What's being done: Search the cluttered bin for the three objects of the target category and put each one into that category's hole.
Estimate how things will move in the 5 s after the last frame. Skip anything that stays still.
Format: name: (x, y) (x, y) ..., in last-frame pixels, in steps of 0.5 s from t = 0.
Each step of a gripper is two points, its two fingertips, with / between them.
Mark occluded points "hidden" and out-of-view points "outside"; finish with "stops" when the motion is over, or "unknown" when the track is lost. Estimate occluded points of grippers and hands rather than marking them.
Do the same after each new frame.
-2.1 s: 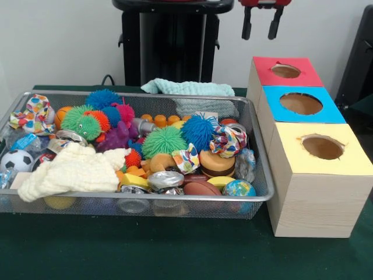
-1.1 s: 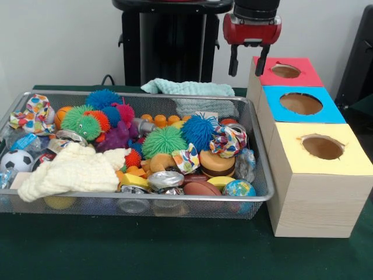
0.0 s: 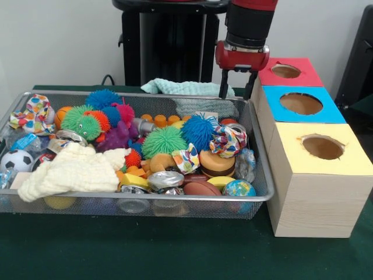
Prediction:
large crumpled polka-dot paper: (228, 142) (228, 142) (228, 142) (228, 142) (228, 142) (228, 142) (228, 142) (228, 142) (228, 145) (227, 155) (227, 163)
robot gripper: (222, 98)/(246, 100) (222, 103)/(247, 105) (222, 110)/(247, 112) (221, 117)/(245, 119) (218, 125)/(241, 126) (219, 125)/(242, 126) (223, 121)/(247, 122) (224, 121)/(249, 122) (224, 134)/(250, 136) (225, 149)/(251, 150) (226, 149)/(252, 150)

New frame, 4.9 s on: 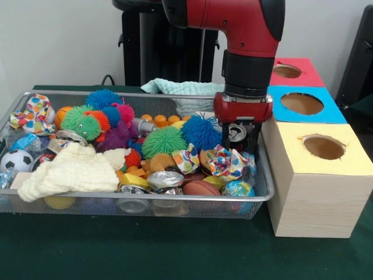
robot gripper: (225, 151)/(251, 153) (231, 139)/(260, 139) (246, 124)/(276, 124) (260, 121)/(289, 121) (249, 120)/(278, 121) (231, 119)/(262, 120) (212, 125)/(243, 128) (192, 139)/(221, 141) (182, 151)/(208, 152) (185, 155)/(212, 155) (194, 157)/(214, 156)

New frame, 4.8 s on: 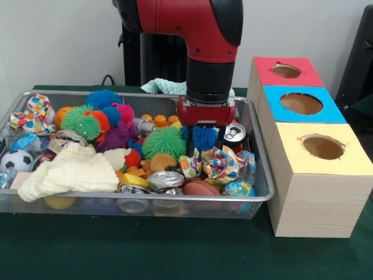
robot gripper: (190, 157)/(217, 156) (201, 157)/(210, 156) (205, 158)/(214, 158) (217, 154)/(225, 155) (237, 140)/(245, 141) (232, 135)/(250, 136) (230, 136)/(258, 136) (243, 133)/(271, 133) (244, 129)/(271, 129) (235, 130)/(262, 131) (209, 131)/(237, 133)

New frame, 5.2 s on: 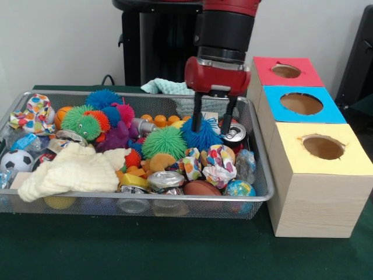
robot gripper: (195, 131)/(224, 134) (165, 136)/(197, 138) (183, 142)/(213, 143) (201, 146)/(230, 146) (213, 146)/(241, 146) (228, 147)/(255, 145) (234, 147)/(261, 145) (231, 145)/(258, 143) (224, 141)/(251, 140) (207, 141)/(237, 142) (189, 149)/(222, 150)

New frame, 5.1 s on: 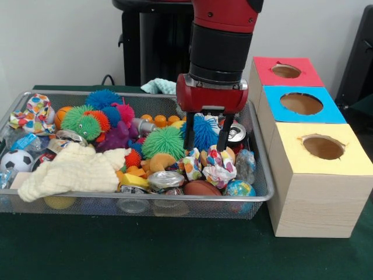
large crumpled polka-dot paper: (220, 166) (220, 166) (222, 167) (222, 168) (221, 168) (219, 170) (222, 170) (226, 168) (231, 163) stops
robot gripper: (188, 150)/(220, 151) (191, 157)/(222, 157) (196, 165)/(226, 164) (197, 170)/(227, 168) (195, 171)/(224, 169) (202, 172)/(220, 170) (215, 171)/(224, 170) (219, 168)/(233, 167) (219, 166)/(248, 163) (220, 166)/(248, 163) (227, 167)/(246, 164)

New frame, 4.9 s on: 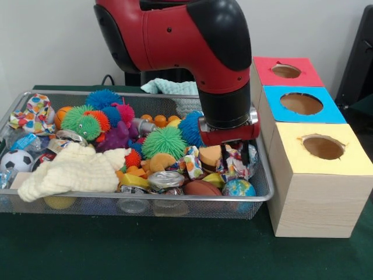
robot gripper: (226, 167)/(246, 164) (238, 164)/(249, 163) (242, 162)/(251, 160) (262, 136)/(272, 135) (263, 121)/(272, 121) (261, 120)/(270, 121) (245, 123)/(255, 123) (221, 135)/(231, 135) (199, 145)/(209, 146) (200, 146)/(209, 146) (213, 141)/(223, 142)

